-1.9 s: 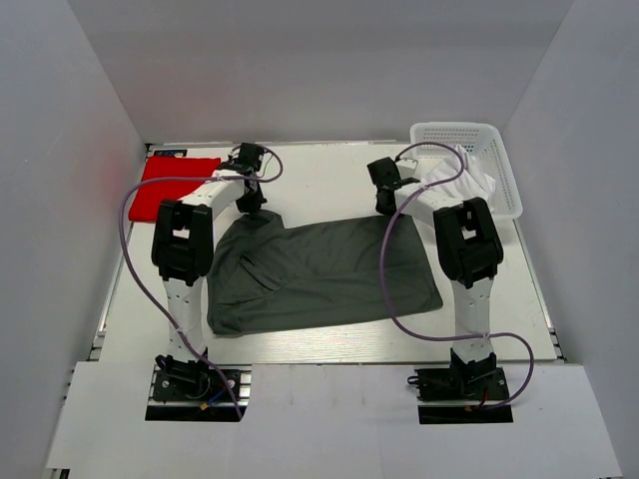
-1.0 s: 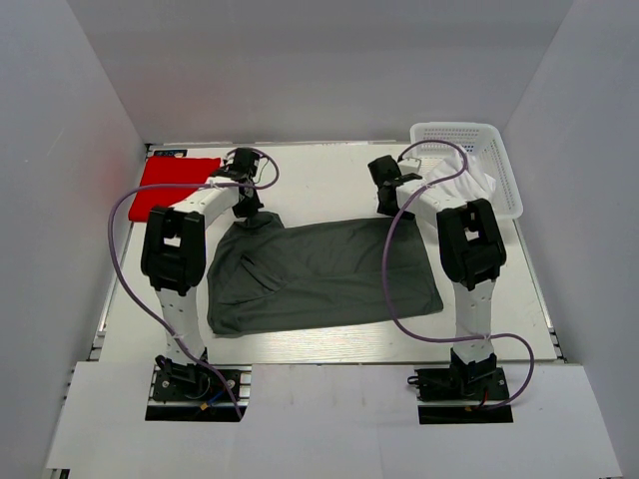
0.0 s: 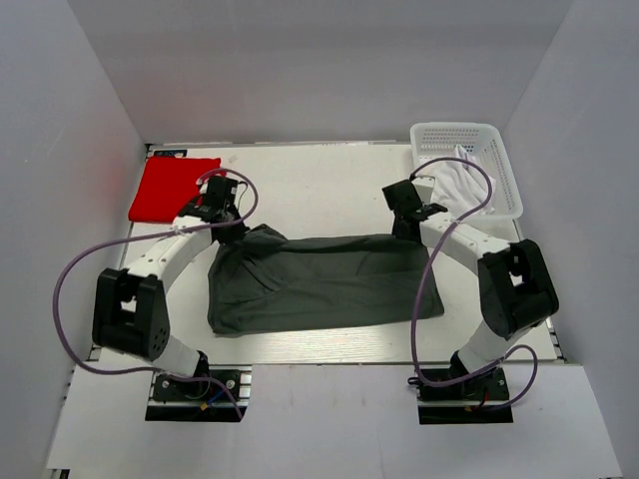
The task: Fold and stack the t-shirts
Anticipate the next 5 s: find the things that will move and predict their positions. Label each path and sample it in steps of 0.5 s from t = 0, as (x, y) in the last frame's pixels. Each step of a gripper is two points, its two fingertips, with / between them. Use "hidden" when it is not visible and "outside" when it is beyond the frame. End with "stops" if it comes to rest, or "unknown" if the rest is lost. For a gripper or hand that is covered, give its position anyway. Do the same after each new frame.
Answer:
dark grey t-shirt: (323, 282) (324, 289) (326, 293) (326, 293) (324, 292) (319, 276) (313, 256) (319, 242) stops
robot's left gripper: (240, 235)/(240, 235) (236, 273)/(236, 273) (230, 326)/(252, 310) (236, 291)/(262, 273) (244, 288)/(269, 271) (267, 208)/(291, 196) (308, 175)/(328, 165) (321, 163)/(340, 153) (282, 170)/(307, 167) (279, 333)/(303, 329) (292, 335)/(297, 334)
robot's right gripper: (409, 231)/(409, 231) (414, 245)/(414, 245) (410, 260)/(428, 264) (385, 251)/(416, 253) (375, 269)/(405, 270) (344, 308)/(369, 299) (330, 362)/(345, 339) (321, 335)/(339, 311) (337, 297)/(365, 288) (351, 315)/(379, 307) (357, 327)/(372, 323)

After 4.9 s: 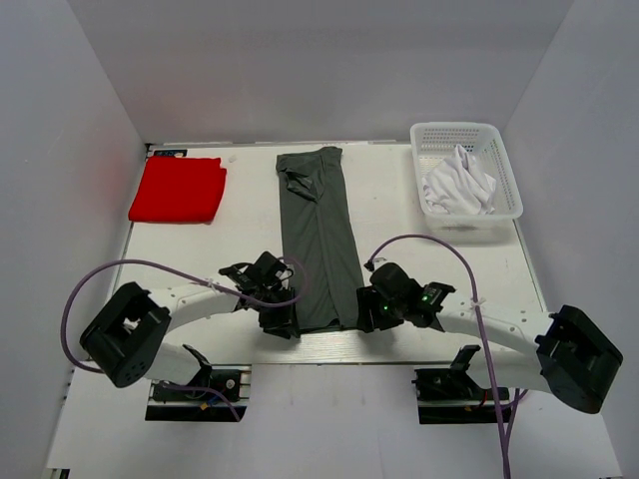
dark grey t-shirt: (319, 242) (319, 242) (317, 225) (316, 212) (316, 206) (315, 204) (315, 204) (315, 204) (315, 205) (322, 227) (325, 255)
robot's left gripper: (290, 336)/(299, 335) (298, 328)/(298, 328) (302, 290)/(302, 290) (294, 241)/(294, 241) (286, 214)/(286, 214) (279, 208)/(286, 206) (266, 213)/(294, 206) (272, 259)/(296, 253) (293, 254)/(293, 254) (297, 276)/(297, 276) (305, 283)/(305, 283)
robot's right gripper: (357, 327)/(374, 322) (362, 323)/(362, 323) (358, 289)/(358, 289) (346, 237)/(346, 237) (341, 203)/(341, 203) (337, 195)/(339, 194) (335, 205)/(364, 204) (346, 241)/(371, 242) (354, 244)/(355, 244) (364, 265)/(364, 265) (373, 278)/(373, 278)

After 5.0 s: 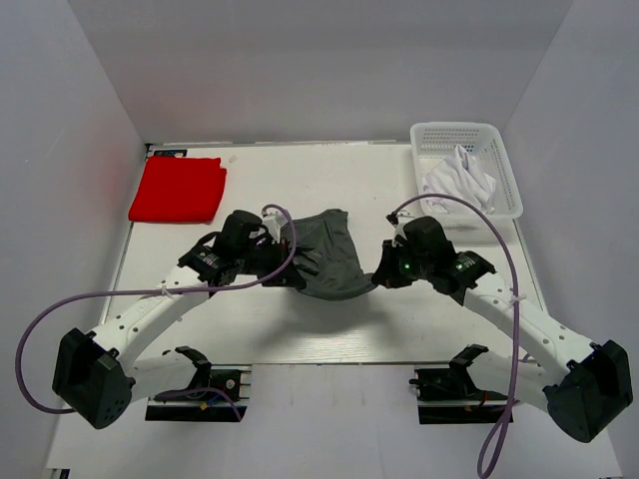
dark grey t-shirt: (326, 255) (324, 250) (323, 248) (315, 237) (309, 224) (310, 239) (311, 255) (310, 271) (310, 273) (308, 273) (304, 267)
robot's left gripper: (305, 283)/(305, 283) (300, 261)/(300, 261) (287, 244)/(287, 244) (275, 226)/(275, 226) (241, 195)/(267, 181) (286, 223)/(308, 213) (291, 267)/(314, 259) (264, 263)/(290, 256) (278, 256)/(278, 256) (274, 249)/(274, 249) (263, 248)/(263, 248)
robot's right gripper: (373, 278)/(373, 278) (372, 250)/(372, 250) (359, 222)/(359, 222) (346, 205)/(346, 205) (324, 180)/(347, 177) (323, 222)/(343, 220) (326, 266)/(346, 264) (337, 267)/(360, 262) (337, 246)/(357, 245) (343, 239)/(343, 239) (333, 224)/(333, 224)

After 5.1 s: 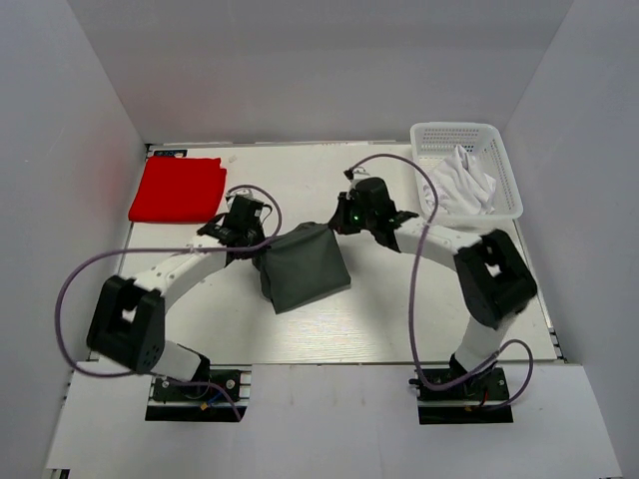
dark grey t-shirt: (304, 266) (297, 264) (297, 263) (300, 261) (274, 230) (244, 210) (215, 195) (204, 177) (201, 183) (195, 183) (194, 183)
robot's left gripper: (262, 248)/(262, 248) (230, 250)/(258, 236) (248, 274)/(274, 262) (275, 266)/(275, 266) (259, 217)/(259, 217) (221, 189)/(221, 189) (198, 170)/(198, 170) (192, 156)/(192, 156) (177, 161)/(177, 161) (145, 162)/(175, 170) (152, 159)/(183, 157)
robot's right gripper: (330, 223)/(330, 223) (308, 216)/(328, 212) (327, 215)/(352, 211) (339, 214)/(367, 211) (348, 214)/(376, 210) (353, 212)/(382, 208) (355, 211)/(384, 207) (351, 209)/(381, 204) (348, 205)/(377, 200) (341, 206)/(369, 201) (345, 209)/(374, 205)

